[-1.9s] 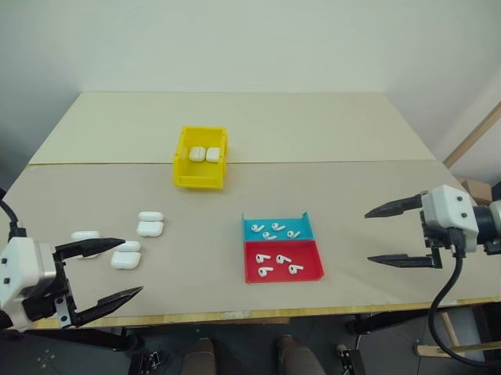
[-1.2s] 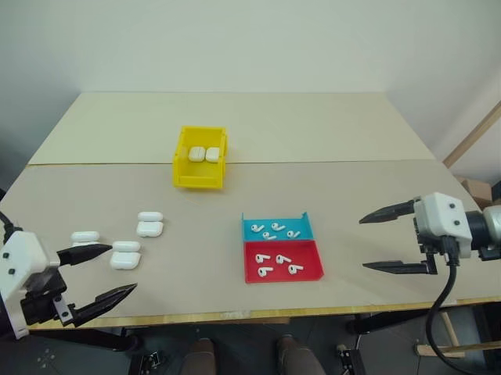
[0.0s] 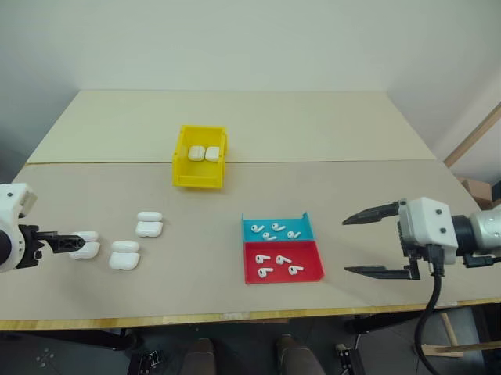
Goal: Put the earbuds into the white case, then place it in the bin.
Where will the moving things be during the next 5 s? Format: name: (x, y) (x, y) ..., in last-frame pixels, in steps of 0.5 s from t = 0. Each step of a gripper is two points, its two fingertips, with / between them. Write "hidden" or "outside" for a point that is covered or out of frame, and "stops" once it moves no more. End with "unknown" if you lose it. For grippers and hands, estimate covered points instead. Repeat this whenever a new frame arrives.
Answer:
white earbud case: (85, 245) (85, 245) (85, 245) (85, 245) (87, 240) (87, 221) (86, 199) (107, 184) (178, 204) (182, 215) (179, 222)
left gripper: (81, 243)/(85, 241) (88, 241)/(95, 237) (95, 247)/(106, 245) (97, 246)/(107, 245) (97, 245)/(105, 243) (96, 227)/(105, 227) (94, 206)/(106, 207) (114, 189)/(128, 195) (183, 201)/(195, 224) (188, 207)/(200, 237) (187, 213)/(197, 245)
right gripper: (342, 223)/(344, 269) (342, 227)/(343, 271) (342, 230)/(342, 275) (341, 229)/(340, 274) (341, 229)/(340, 273) (344, 226)/(342, 271) (347, 223)/(344, 267) (346, 219)/(343, 263) (327, 226)/(328, 269) (304, 243)/(304, 284) (294, 252)/(293, 285)

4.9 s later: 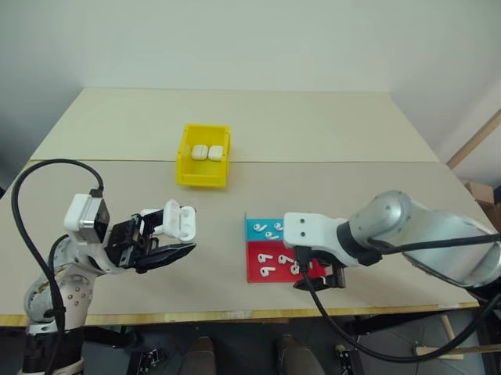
white earbud case: (179, 221) (180, 224) (181, 225) (182, 225) (182, 225) (183, 225) (184, 225) (186, 227) (187, 228) stops
left gripper: (186, 213)/(196, 245) (189, 214)/(198, 248) (189, 214)/(198, 249) (190, 214)/(199, 249) (190, 214)/(199, 249) (191, 214)/(201, 249) (192, 214)/(202, 249) (194, 216)/(203, 250) (195, 218)/(205, 251) stops
right gripper: (294, 252)/(293, 286) (290, 256)/(292, 284) (293, 261)/(295, 280) (295, 265)/(297, 276) (296, 266)/(297, 274) (297, 267)/(300, 272) (298, 266)/(302, 271) (293, 259)/(298, 267) (287, 253)/(292, 265) (285, 253)/(288, 265) (283, 253)/(285, 265)

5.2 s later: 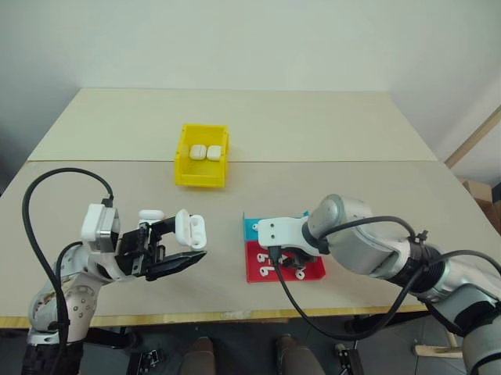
white earbud case: (190, 230) (190, 230) (191, 230) (193, 231) (209, 237) (235, 245) (242, 244) (244, 239) stops
white earbud: (283, 259) (283, 259) (283, 259) hidden (284, 200) (277, 183) (255, 206) (245, 212) (245, 215) (248, 218) (249, 220)
left gripper: (197, 221)/(207, 252) (197, 221)/(207, 253) (198, 221)/(207, 253) (201, 222)/(210, 255) (219, 223)/(225, 262) (243, 230)/(248, 271) (250, 228)/(256, 270) (251, 222)/(257, 266) stops
right gripper: (283, 253)/(284, 265) (282, 254)/(283, 264) (281, 255)/(282, 261) (282, 240)/(282, 247) (280, 195)/(278, 207) (271, 175)/(268, 191) (248, 197)/(247, 214) (239, 204)/(238, 221) (240, 206)/(239, 223) (243, 209)/(242, 226) (244, 210)/(243, 227)

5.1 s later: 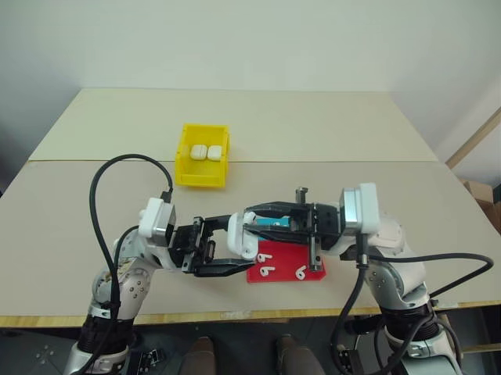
white earbud case: (243, 236) (242, 236) (237, 236) (207, 243) (186, 250) (181, 253) stops
white earbud: (249, 220) (248, 224) (244, 226) (214, 233) (193, 240) (188, 243) stops
left gripper: (250, 220)/(256, 263) (250, 220)/(256, 263) (245, 220)/(250, 263) (213, 229)/(220, 268) (192, 236)/(200, 273) (188, 239)/(196, 276) (185, 241)/(193, 279) (187, 241)/(195, 280) stops
right gripper: (244, 210)/(243, 227) (245, 210)/(244, 235) (267, 187)/(264, 212) (279, 181)/(274, 200) (278, 195)/(273, 211) (277, 209)/(274, 222) (277, 220)/(274, 230) stops

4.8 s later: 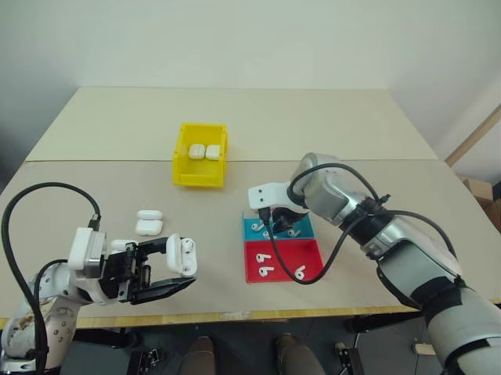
white earbud case: (182, 255) (182, 255) (182, 256) (188, 253) (202, 243) (216, 234) (230, 231) (243, 227) stops
white earbud: (188, 245) (188, 246) (188, 247) (194, 244) (208, 235) (222, 226) (236, 222) (249, 218) hidden (250, 214) (250, 215)
white earbud: (278, 227) (277, 226) (276, 225) (276, 214) (279, 189) (281, 165) (282, 161) (267, 194) (253, 214) (251, 223) (251, 226)
left gripper: (189, 241)/(196, 278) (189, 241)/(196, 279) (189, 242)/(197, 279) (195, 239)/(204, 276) (209, 230)/(217, 268) (224, 221)/(231, 260) (238, 217)/(245, 257) (250, 212)/(256, 252) stops
right gripper: (275, 223)/(273, 233) (275, 223)/(274, 232) (276, 222)/(274, 230) (277, 212)/(275, 220) (279, 186)/(275, 196) (281, 160)/(275, 171) (281, 155)/(274, 168) (264, 187)/(261, 202) (249, 207)/(248, 223) (248, 216)/(247, 232) (247, 218)/(246, 235)

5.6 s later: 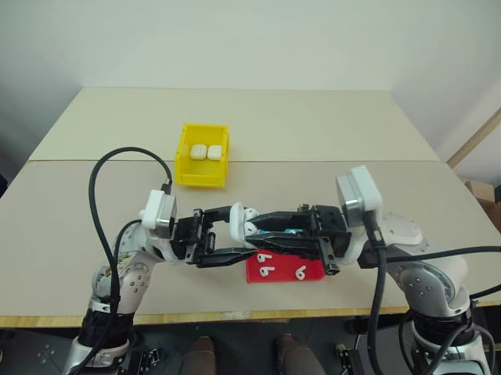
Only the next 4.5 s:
right gripper: (247, 221)/(245, 238) (245, 221)/(244, 244) (246, 218)/(245, 248) (253, 203)/(252, 225) (261, 171)/(261, 177) (225, 193)/(224, 197) (223, 210)/(223, 214) (235, 212)/(236, 216) (257, 211)/(258, 216) (261, 168)/(261, 173)

